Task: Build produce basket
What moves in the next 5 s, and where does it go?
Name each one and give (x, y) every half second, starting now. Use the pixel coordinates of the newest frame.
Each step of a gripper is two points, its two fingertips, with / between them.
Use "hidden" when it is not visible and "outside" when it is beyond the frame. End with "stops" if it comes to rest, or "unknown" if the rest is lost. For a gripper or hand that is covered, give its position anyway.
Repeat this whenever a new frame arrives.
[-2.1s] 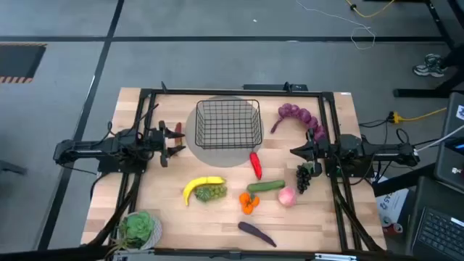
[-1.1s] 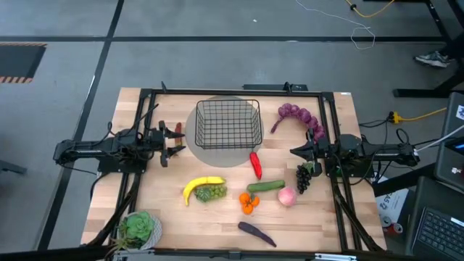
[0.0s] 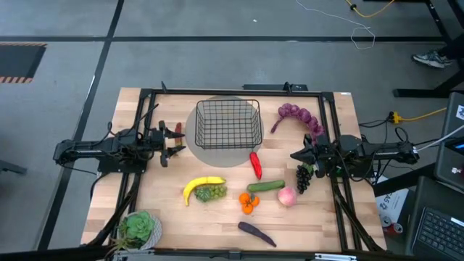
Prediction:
robot's right gripper: (291, 156)/(291, 156) (290, 161)/(290, 160) (289, 168)/(289, 168) (288, 169)/(288, 169) (288, 173)/(288, 173) (286, 166)/(286, 166) (286, 151)/(286, 151) (286, 144)/(287, 144) (287, 140)/(287, 140) (290, 128)/(290, 128) (291, 124)/(292, 124)

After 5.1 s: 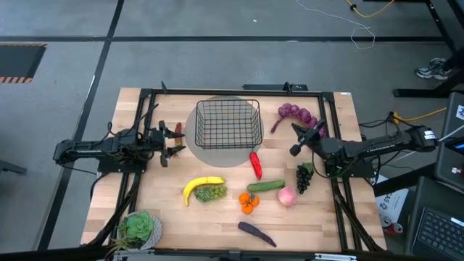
black grape bunch: (304, 177) (304, 177) (304, 177) (304, 177) (304, 177) (304, 177) (304, 177) (304, 177) (304, 177) (296, 169) (276, 148)
robot's right gripper: (292, 124)/(292, 124) (289, 124)/(289, 124) (290, 114)/(293, 111) (283, 123)/(285, 119) (286, 134)/(289, 128) (303, 165)/(307, 161) (306, 176)/(312, 172) (302, 181)/(308, 178) (303, 182)/(308, 180) (297, 174)/(297, 174) (279, 145)/(279, 145)

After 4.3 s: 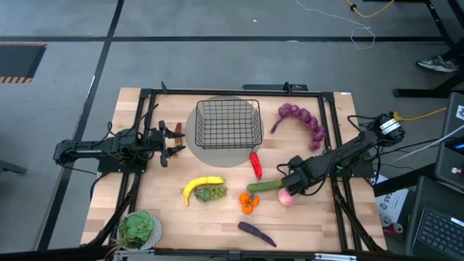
black grape bunch: (304, 177) (284, 156) (264, 136) (250, 125) (247, 128) (244, 131) stops
robot's right gripper: (301, 180)/(302, 180) (287, 156)/(287, 156) (259, 134)/(259, 134) (246, 122)/(246, 122) (245, 127)/(245, 126) (244, 129)/(246, 124) (245, 132)/(246, 126) (255, 167)/(257, 161) (271, 182)/(272, 177) (269, 187)/(270, 181) (267, 191)/(268, 181)

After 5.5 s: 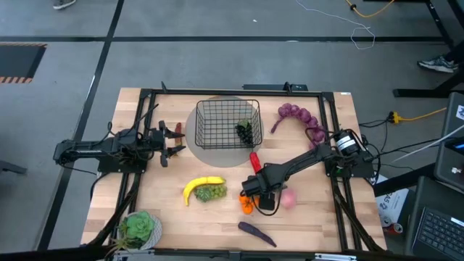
green cucumber: (266, 186) (266, 186) hidden (235, 158) (222, 123) (228, 141) stops
robot's right gripper: (267, 195)/(268, 186) (268, 190)/(269, 185) (253, 187)/(252, 182) (225, 155)/(225, 149) (218, 127)/(220, 121) (218, 129)/(223, 119) (245, 153)/(249, 143) (264, 170)/(268, 157) (264, 172)/(272, 163) (257, 168)/(266, 163) (254, 171)/(263, 166)

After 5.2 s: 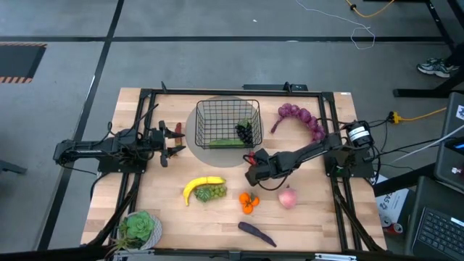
red chili pepper: (254, 164) (246, 144) (239, 125) (231, 105) (225, 113) (220, 120) (216, 125) (215, 126) stops
robot's right gripper: (257, 172)/(264, 167) (256, 180)/(257, 179) (238, 151)/(239, 149) (236, 111)/(237, 109) (237, 107)/(239, 103) (228, 106)/(233, 99) (232, 112)/(239, 104) (259, 141)/(266, 132) (258, 177)/(259, 165) (252, 208)/(250, 197) (250, 208)/(248, 197)

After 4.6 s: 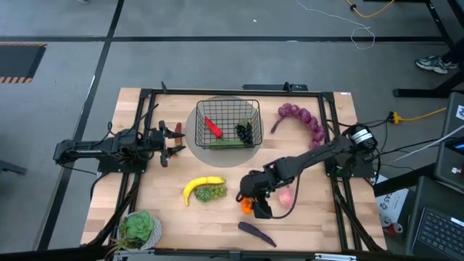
cluster of small oranges: (249, 202) (249, 202) (248, 200) (248, 199) hidden (227, 138) (223, 124) (225, 125) (227, 126) hidden (227, 125)
robot's right gripper: (251, 210)/(249, 199) (250, 208)/(248, 198) (245, 198)/(244, 193) (244, 195)/(244, 195) (240, 184)/(240, 184) (226, 141)/(226, 141) (223, 121)/(223, 121) (221, 120)/(222, 119) (226, 118)/(228, 112) (219, 131)/(222, 125) (218, 161)/(218, 154)

